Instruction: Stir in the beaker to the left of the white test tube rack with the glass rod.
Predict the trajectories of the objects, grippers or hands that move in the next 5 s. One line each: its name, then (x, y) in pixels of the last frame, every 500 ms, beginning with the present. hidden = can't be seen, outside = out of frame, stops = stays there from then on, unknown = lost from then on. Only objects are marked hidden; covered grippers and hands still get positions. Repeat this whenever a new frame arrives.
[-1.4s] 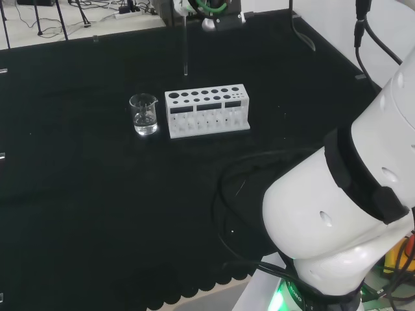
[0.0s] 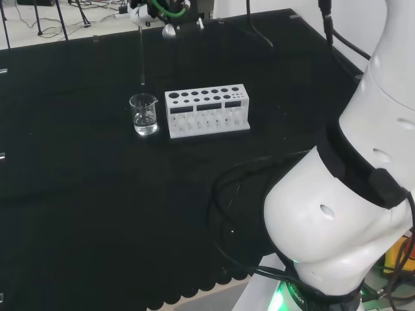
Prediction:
glass rod: (141, 52) (138, 69) (139, 77) (142, 82) (145, 86) (147, 91) (138, 92) (144, 86) (144, 87) (141, 86) (143, 81)
robot's hand: (141, 22) (136, 39) (137, 47) (139, 67) (140, 62) (148, 62) (132, 66) (144, 56) (152, 57) (137, 58) (144, 53)

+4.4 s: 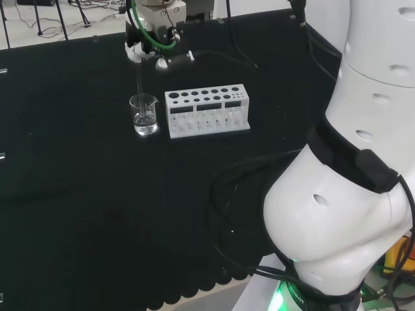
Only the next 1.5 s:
glass rod: (140, 87) (143, 82) (152, 87) (147, 91)
robot's hand: (138, 59) (141, 53) (160, 60) (146, 64)

